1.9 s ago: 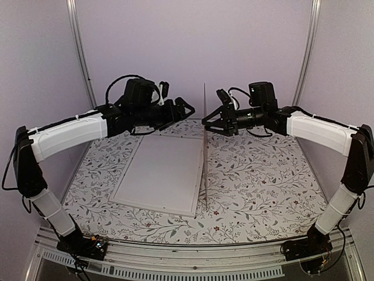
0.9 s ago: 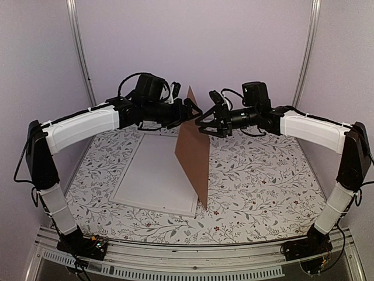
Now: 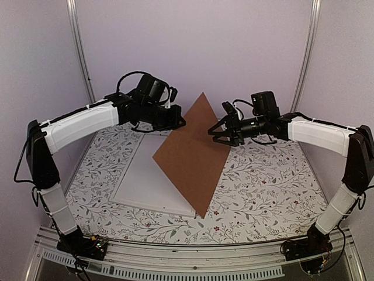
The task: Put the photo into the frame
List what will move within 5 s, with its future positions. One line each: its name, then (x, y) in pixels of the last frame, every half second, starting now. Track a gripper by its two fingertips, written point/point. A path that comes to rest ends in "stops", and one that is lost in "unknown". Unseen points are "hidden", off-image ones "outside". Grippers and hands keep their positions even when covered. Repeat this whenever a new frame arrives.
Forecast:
brown backing board: (198, 152) (179, 153) (161, 140) (156, 146) (161, 154) (162, 155) (163, 156) (164, 157) stops
robot's left gripper: (183, 124)/(183, 123) (155, 128)/(155, 128) (123, 123)/(123, 122) (124, 132)/(124, 132) (129, 137)/(129, 136) (131, 138)/(131, 138) (132, 140)/(132, 139) (134, 141)/(134, 141) (135, 143)/(135, 142) stops
robot's right gripper: (209, 132)/(214, 139) (229, 119)/(234, 126) (229, 125)/(234, 131) (228, 133)/(233, 139) (227, 136)/(232, 143) (226, 137)/(232, 144) (226, 138)/(232, 144) (227, 140)/(232, 146) (227, 141)/(232, 147) stops

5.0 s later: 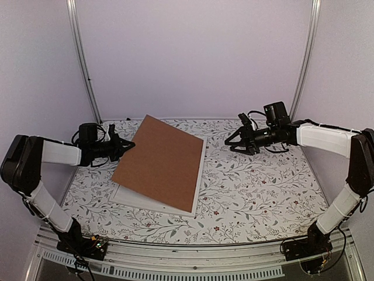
brown backing board: (164, 159) (165, 158) (165, 158) (167, 162) (167, 164) (167, 167) (167, 168) (167, 168) (168, 169) (176, 173) (186, 178)
white picture frame: (164, 169) (164, 169) (164, 169) (167, 169) (167, 169) (167, 169) (167, 169) (167, 169) (168, 169) (176, 173) (186, 178)
robot's left gripper: (134, 145)/(134, 145) (135, 143)/(135, 143) (135, 143)/(135, 143) (137, 150)/(139, 147) (135, 154)/(143, 148) (132, 160)/(143, 153) (129, 161)/(142, 156) (128, 162)/(142, 158) (129, 167)/(143, 163) (147, 187)/(160, 184) (151, 148)/(166, 149)
robot's right gripper: (226, 143)/(231, 149) (225, 145)/(231, 151) (225, 147)/(231, 153) (225, 148)/(230, 154) (225, 150)/(230, 156) (224, 152)/(229, 159) (223, 154)/(229, 160) (223, 158)/(230, 164) (217, 169)/(225, 173) (221, 171)/(230, 174) (229, 167)/(239, 170)

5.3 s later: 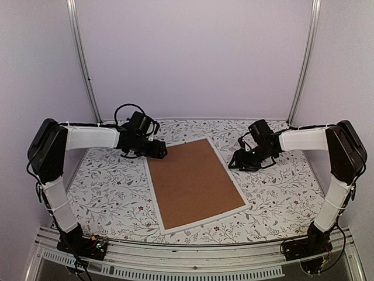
robot's left gripper: (151, 152)/(166, 153) (139, 167)/(155, 167) (142, 180)/(156, 178) (145, 173)/(157, 170) (140, 165)/(153, 162) (138, 167)/(152, 165) (138, 169)/(152, 167) (140, 183)/(154, 180) (145, 189)/(157, 186) stops
robot's right gripper: (229, 167)/(240, 169) (229, 172)/(239, 174) (225, 176)/(234, 177) (223, 183)/(232, 184) (229, 180)/(238, 180) (231, 184)/(240, 184) (231, 187)/(240, 186) (229, 187)/(239, 186) stops

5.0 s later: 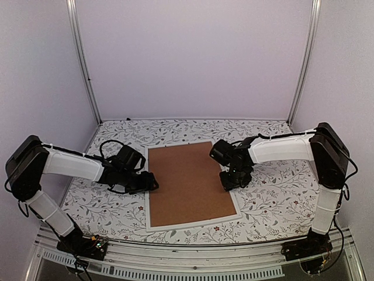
robot's left gripper: (145, 189)/(159, 187) (145, 183)/(160, 181) (140, 175)/(154, 173) (144, 175)/(157, 174) (144, 175)/(157, 174) stops
robot's right gripper: (227, 188)/(237, 185) (225, 173)/(237, 171) (224, 162)/(235, 161) (221, 163)/(231, 162) (225, 167)/(234, 165) (224, 168)/(234, 166) (221, 170)/(231, 168) (219, 171)/(229, 169) (216, 164)/(226, 163) (218, 165)/(226, 165) (224, 171)/(227, 171)

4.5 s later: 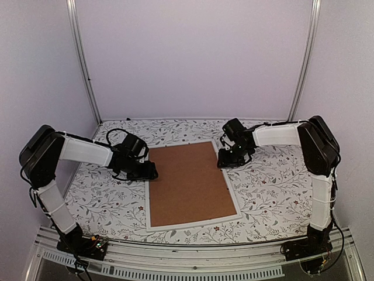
brown backing board: (187, 181) (189, 183) (191, 186) stops
white picture frame: (187, 181) (189, 183) (191, 186) stops
robot's left gripper: (145, 177)/(158, 176) (147, 177)/(159, 176) (148, 176)/(160, 176) (148, 174)/(161, 174) (148, 174)/(161, 174) (148, 175)/(161, 174) (151, 178)/(164, 178) (151, 179)/(165, 179) (152, 179)/(165, 180) (151, 174)/(165, 175) (149, 168)/(163, 169)
robot's right gripper: (218, 166)/(226, 166) (225, 172)/(228, 172) (229, 175)/(239, 176) (229, 160)/(238, 159) (231, 163)/(240, 162) (230, 162)/(239, 161) (228, 163)/(237, 161) (226, 163)/(234, 162) (222, 163)/(230, 162) (224, 156)/(234, 156) (227, 171)/(236, 171)

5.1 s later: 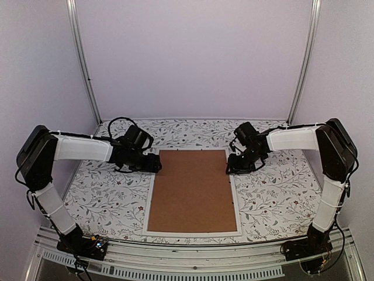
robot's left gripper: (146, 167)/(160, 167) (143, 162)/(155, 162) (143, 157)/(155, 158) (143, 159)/(155, 161) (146, 159)/(158, 161) (147, 159)/(159, 161) (147, 159)/(159, 162) (146, 158)/(159, 162) (148, 154)/(163, 157) (140, 173)/(154, 176) (137, 177)/(151, 180)

